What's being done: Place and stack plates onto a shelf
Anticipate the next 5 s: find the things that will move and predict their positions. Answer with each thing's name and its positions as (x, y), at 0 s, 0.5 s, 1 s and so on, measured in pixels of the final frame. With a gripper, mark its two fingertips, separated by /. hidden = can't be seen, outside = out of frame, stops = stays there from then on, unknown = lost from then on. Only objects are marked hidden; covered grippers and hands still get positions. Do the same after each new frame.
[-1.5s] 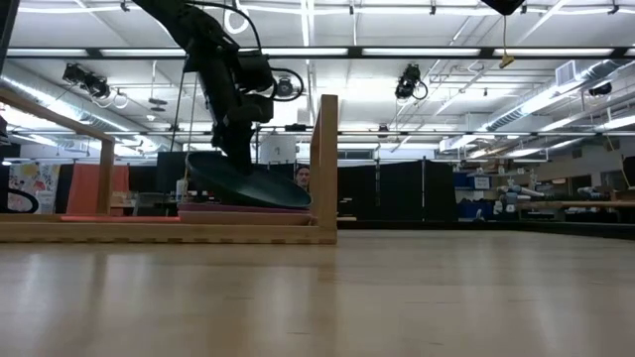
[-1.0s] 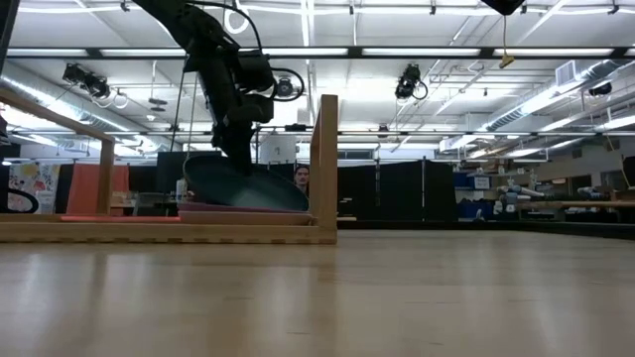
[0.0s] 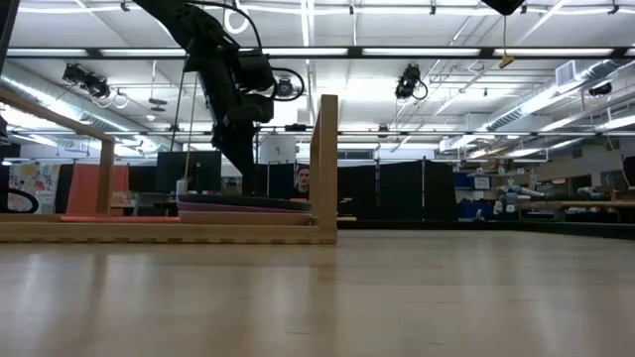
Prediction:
dark grey-green plate: hidden hidden hidden hidden hidden hidden hidden hidden hidden (620, 137) (546, 143)
robot's left gripper: (247, 173)/(251, 170) (247, 173)/(252, 170) (247, 173)/(252, 170) (248, 173)/(253, 170) (248, 173)/(253, 170) (248, 173)/(253, 170) (248, 173)/(253, 170) (248, 173)/(253, 170) (242, 165)/(247, 161) (219, 146)/(226, 138) (213, 128)/(220, 113)
robot's right gripper: outside outside outside outside/(597, 45) outside/(633, 101) outside outside outside outside outside (523, 168)/(523, 169)

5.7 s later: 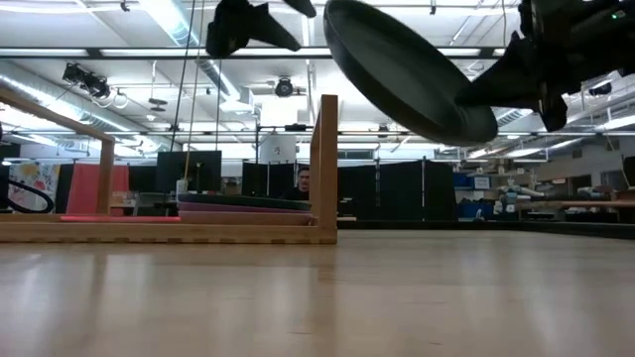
dark grey-green plate: (410, 71) (396, 66) (385, 57) (377, 60) (369, 62) (370, 48) (343, 32) (308, 16) (273, 0) (257, 62) (247, 112)
robot's left gripper: (296, 49)/(310, 17) (322, 22)/outside (316, 26)/(330, 10) (316, 27)/(320, 23) (313, 29)/(317, 26) (315, 29)/(317, 28) (315, 29)/(316, 27) (304, 16)/(305, 14) (276, 3)/(276, 1) (245, 38)/(245, 37) (215, 115)/(216, 114)
robot's right gripper: (456, 100)/(457, 101) (448, 94)/(449, 95) (441, 81)/(442, 82) (438, 78)/(440, 82) (436, 71)/(438, 81) (442, 43)/(439, 75) outside/(444, 38) outside/(455, 22) outside outside outside

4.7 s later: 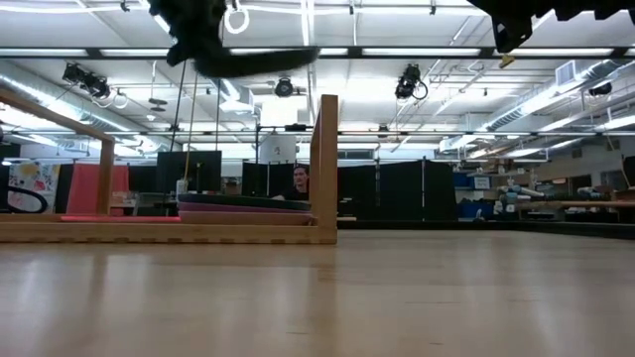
dark grey-green plate: (257, 62) (241, 145) (243, 160) (244, 175) (246, 190) (246, 196) stops
robot's left gripper: (231, 68)/(232, 68) (217, 138)/(217, 137) (221, 167)/(222, 167) (228, 179)/(229, 178) (226, 180)/(230, 178) (221, 181)/(231, 179) (222, 177)/(230, 175) (245, 110)/(250, 102) outside outside (133, 12)/outside

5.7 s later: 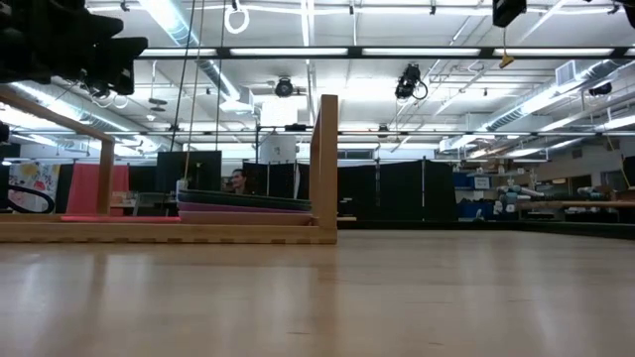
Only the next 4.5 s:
robot's left gripper: (146, 43)/(122, 27) (152, 47)/(130, 33) (152, 47)/(130, 33) (156, 54)/(137, 41) (161, 60)/(145, 49) (164, 63)/(149, 52) (164, 74)/(149, 64) (164, 67)/(149, 56) (164, 64)/(149, 53) (163, 62)/(149, 51)
robot's right gripper: outside outside (527, 11)/(509, 33) (505, 53)/(494, 71) (487, 89)/(483, 101) (485, 93)/(482, 104) (483, 102)/(480, 110) stops

